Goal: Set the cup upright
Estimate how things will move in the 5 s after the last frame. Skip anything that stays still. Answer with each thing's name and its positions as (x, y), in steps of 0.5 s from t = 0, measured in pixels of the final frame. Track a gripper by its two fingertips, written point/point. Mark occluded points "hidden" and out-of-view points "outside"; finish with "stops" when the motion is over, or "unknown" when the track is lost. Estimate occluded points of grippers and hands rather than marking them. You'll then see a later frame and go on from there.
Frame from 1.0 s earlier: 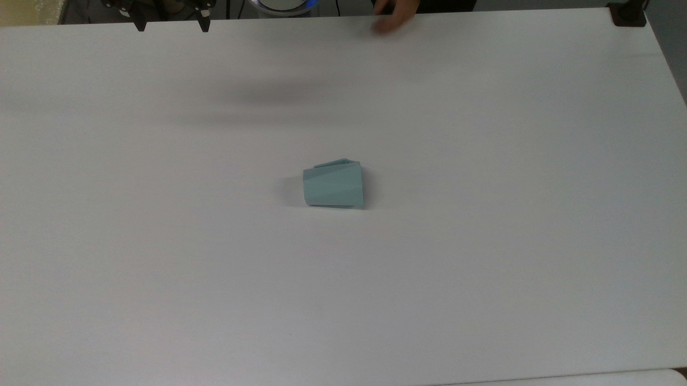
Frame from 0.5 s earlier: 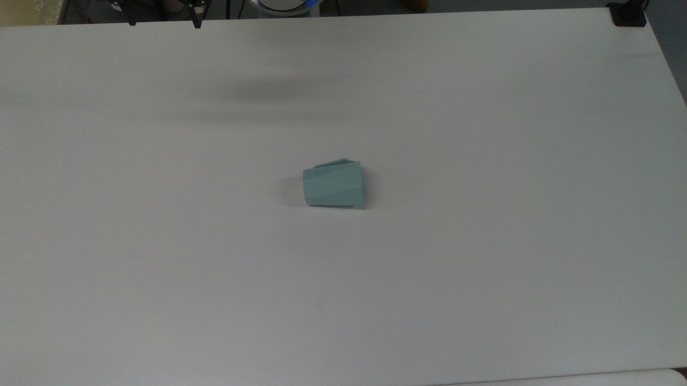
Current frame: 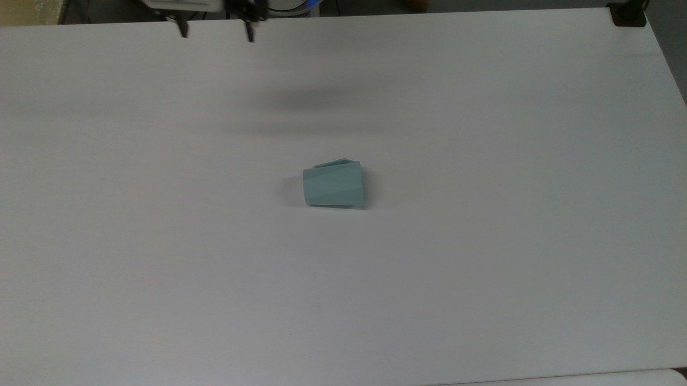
teal faceted cup: (334, 184) (334, 184) (334, 184) (334, 184) (334, 184) (334, 184) (333, 184) (335, 170) (298, 143) (293, 146) (288, 149)
black two-finger gripper: (185, 36)/(251, 41) (281, 82)/(344, 90) (351, 130)/(397, 138) (358, 157)/(388, 171) (350, 165)/(375, 179) (338, 171)/(353, 180) (334, 172)/(338, 176) (323, 155)/(328, 159) (277, 129)/(283, 131) (281, 136)/(286, 139) (278, 140)/(283, 142)

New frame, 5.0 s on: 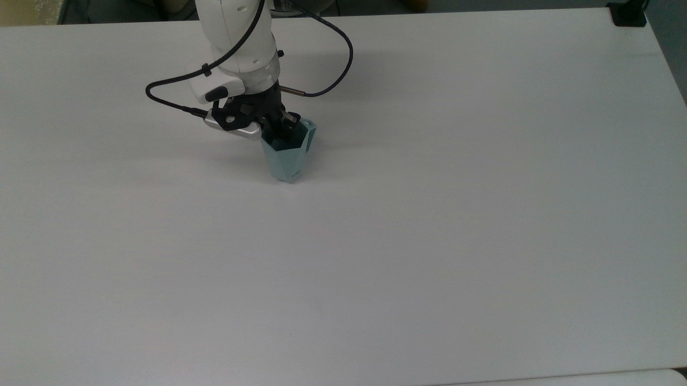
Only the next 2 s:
black two-finger gripper: (278, 140)/(283, 143) (273, 142)/(281, 145) (251, 138)/(288, 149) (226, 131)/(279, 139) (202, 115)/(257, 125)

